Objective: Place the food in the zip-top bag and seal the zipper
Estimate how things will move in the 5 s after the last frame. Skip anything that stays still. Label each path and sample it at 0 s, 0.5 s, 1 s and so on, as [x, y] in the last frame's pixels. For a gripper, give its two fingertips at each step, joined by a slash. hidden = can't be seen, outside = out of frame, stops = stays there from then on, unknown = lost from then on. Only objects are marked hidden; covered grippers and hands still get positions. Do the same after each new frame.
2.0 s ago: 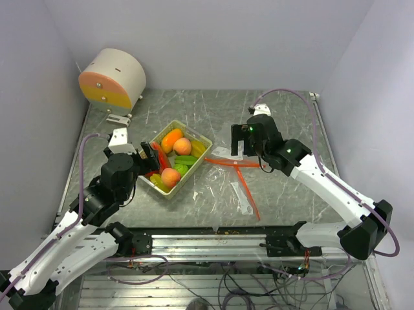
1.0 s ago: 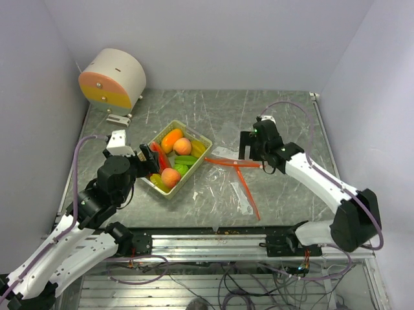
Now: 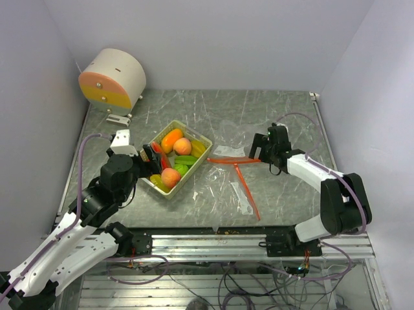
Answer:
clear zip-top bag with orange zipper: [238, 141] [238, 141] [238, 141] [237, 144] [242, 133] [233, 125] [227, 119] [218, 120] [208, 123] [202, 121] [190, 119]
robot's left gripper: [137, 156]/[159, 154] [138, 156]/[160, 154] [140, 157]/[162, 155] [141, 158]/[163, 157] [141, 158]/[163, 157] [161, 149]/[178, 152] [178, 140]/[191, 147] [192, 134]/[203, 142] [199, 132]/[208, 138] [201, 130]/[201, 130] [186, 118]/[186, 118]
robot's right gripper: [250, 153]/[270, 158] [253, 151]/[267, 155] [250, 124]/[270, 131] [248, 143]/[267, 148] [261, 133]/[262, 134] [252, 131]/[252, 132] [249, 123]/[249, 124] [236, 126]/[236, 127] [226, 130]/[226, 131] [224, 132]/[226, 137] [223, 123]/[242, 123]

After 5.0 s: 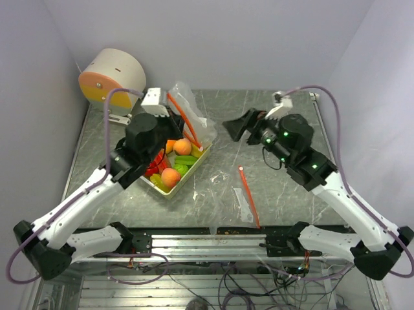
clear zip-top bag with orange zipper: [190, 118] [188, 129] [188, 135] [187, 142] [181, 150] [150, 154] [145, 164] [126, 155] [120, 155] [123, 155] [136, 156]
peach: [171, 178] [171, 178] [171, 178] [171, 178] [171, 178] [171, 178] [171, 178] [171, 178] [171, 177] [170, 174] [165, 164]
robot's left gripper: [185, 117]/[185, 117] [185, 132]/[185, 132] [185, 134]/[185, 134] [177, 139]/[177, 139] [155, 153]/[155, 153] [128, 154]/[128, 154] [127, 167]/[127, 167] [106, 159]/[106, 159] [105, 160]/[105, 160] [107, 160]/[107, 160] [115, 159]/[115, 159]
robot's right gripper: [224, 122]/[242, 123] [194, 150]/[215, 139] [188, 144]/[209, 135] [207, 136]/[209, 136] [210, 135]/[211, 135] [165, 147]/[167, 147] [181, 148]/[200, 136] [170, 165]/[189, 151] [160, 181]/[178, 167] [167, 178]/[175, 172] [164, 160]/[175, 151]

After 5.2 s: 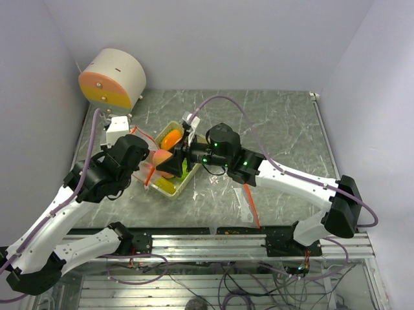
clear zip-top bag with orange zipper: [142, 157] [153, 160] [161, 162] [163, 162] [146, 153] [134, 155] [133, 158] [139, 159] [152, 160] [160, 161] [155, 165]
peach: [163, 160] [164, 150] [160, 152] [157, 165] [141, 164] [130, 164] [129, 166] [134, 166] [145, 166] [155, 169] [153, 173]
peach: hidden [182, 147] [182, 147] [182, 147] [182, 147] [182, 147] [181, 147] [182, 137] [180, 135] [169, 154] [162, 146]
red pepper: [151, 168] [151, 168] [153, 165] [161, 163] [147, 155] [133, 157] [132, 159] [138, 161] [150, 162] [158, 164] [157, 167]
robot's left gripper: [124, 157]/[124, 157] [141, 157]/[141, 157] [152, 159]/[152, 159] [159, 160]/[159, 160] [133, 151]/[133, 151] [119, 156]/[119, 156] [121, 158]/[121, 158] [124, 159]/[124, 159] [140, 158]/[140, 158] [149, 157]/[149, 157] [150, 158]/[150, 158]
robot's right gripper: [158, 165]/[165, 153] [156, 156]/[164, 146] [165, 148]/[180, 140] [166, 148]/[186, 137] [184, 134]/[205, 129] [172, 141]/[193, 138] [173, 154]/[193, 151] [182, 149]/[198, 146] [176, 145]/[187, 134] [167, 168]/[172, 152] [156, 155]/[171, 144]

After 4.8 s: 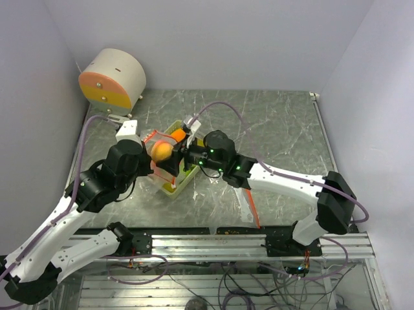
clear zip-top bag with orange zipper: [158, 162] [153, 162] [149, 158] [132, 155] [121, 155] [113, 156] [125, 155] [138, 155] [152, 152] [158, 162] [161, 167]
peach: [153, 172] [149, 169] [143, 162] [128, 159] [119, 160] [113, 161] [125, 162] [137, 163] [149, 165] [149, 176] [151, 181]
peach: [162, 152] [159, 151] [153, 159] [138, 156] [130, 156] [124, 157] [135, 156] [145, 157] [155, 161] [152, 173] [154, 179]
watermelon slice: [166, 160] [166, 160] [166, 160] [165, 160] [165, 160] [165, 158] [172, 149] [177, 144] [171, 158] [175, 146] [176, 150]
red pepper: [156, 166] [153, 164] [146, 160] [142, 160] [148, 165] [153, 169] [153, 169] [153, 169] [153, 169] hidden hidden
robot's left gripper: [150, 158]/[150, 158] [150, 159]/[150, 159] [134, 156]/[134, 156] [99, 152]/[99, 152] [105, 156]/[105, 156] [104, 158]/[104, 158] [111, 159]/[111, 159] [128, 153]/[128, 153] [146, 150]/[146, 150] [158, 151]/[158, 151] [172, 152]/[172, 152]
robot's right gripper: [157, 163]/[168, 150] [153, 157]/[173, 142] [177, 145]/[199, 131] [167, 144]/[187, 138] [156, 160]/[172, 153] [166, 157]/[168, 156] [169, 138]/[175, 136] [175, 145]/[179, 140] [169, 158]/[171, 153] [171, 147]/[175, 143] [169, 148]/[174, 145]

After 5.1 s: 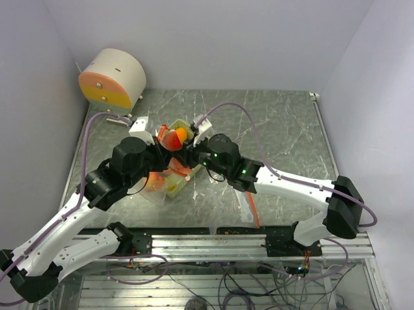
clear zip-top bag with orange zipper: [162, 167] [160, 167] [157, 153] [185, 149] [193, 154] [194, 151] [175, 140] [123, 137] [88, 160] [86, 160] [85, 164]
peach: [151, 182] [148, 182] [146, 158] [177, 147] [186, 143] [193, 145] [179, 143] [128, 144] [94, 169] [92, 171] [92, 175]
peach: [155, 180] [151, 180] [150, 154] [176, 141] [181, 136] [190, 140] [186, 139] [135, 137] [100, 158] [99, 159] [98, 162]
watermelon slice: [177, 152] [183, 162] [184, 160] [197, 151] [200, 158] [195, 156] [167, 145] [117, 151] [86, 178] [84, 174] [84, 180]
robot's left gripper: [172, 153]/[172, 153] [183, 156]/[183, 156] [184, 155]/[184, 155] [196, 167]/[196, 167] [193, 167]/[193, 167] [189, 167]/[189, 167] [178, 139]/[178, 139] [107, 139]/[107, 139] [82, 156]/[82, 156] [80, 160]/[80, 160] [78, 164]/[78, 164]
robot's right gripper: [172, 152]/[177, 148] [175, 163]/[179, 159] [177, 160]/[181, 155] [193, 146]/[198, 142] [194, 153]/[200, 150] [187, 150]/[209, 140] [201, 142]/[224, 131] [190, 142]/[211, 133] [155, 164]/[171, 155] [148, 174]/[164, 165] [152, 173]/[163, 166]

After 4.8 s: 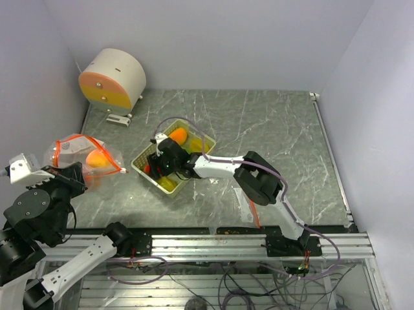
clear zip-top bag with orange zipper: [85, 161] [95, 165] [142, 155] [179, 158] [175, 160] [174, 161] [175, 163] [176, 163] [177, 154] [181, 138] [179, 133]
peach: [91, 172] [101, 175] [145, 163] [180, 161] [179, 163] [177, 163] [178, 165] [178, 165] [179, 160] [191, 153] [190, 152]
peach: [98, 160] [107, 162] [152, 154] [188, 159] [185, 159] [183, 160] [184, 164] [184, 164] [185, 160] [194, 151] [192, 149]
watermelon slice: [83, 176] [92, 181] [135, 167] [170, 163] [168, 164] [166, 165] [167, 167] [167, 167] [168, 159] [178, 136] [179, 132]
red pepper: [153, 169] [163, 160] [190, 128] [211, 126] [186, 146] [180, 149] [180, 161] [181, 161] [178, 154] [188, 132] [188, 128]
robot's left gripper: [79, 162]/[79, 162] [82, 164]/[82, 164] [132, 149]/[132, 149] [173, 155]/[173, 155] [171, 154]/[171, 154] [171, 157]/[171, 157] [172, 161]/[172, 161] [173, 162]/[173, 162] [167, 156]/[172, 156] [155, 148]/[175, 149] [160, 167]/[177, 168]
robot's right gripper: [151, 174]/[162, 167] [157, 166]/[168, 158] [186, 132]/[201, 127] [209, 131]/[225, 125] [182, 156]/[193, 147] [174, 151]/[188, 146] [180, 146]/[202, 137] [182, 151]/[195, 145] [186, 136]/[187, 136] [193, 124]/[193, 124] [189, 121]/[190, 121]

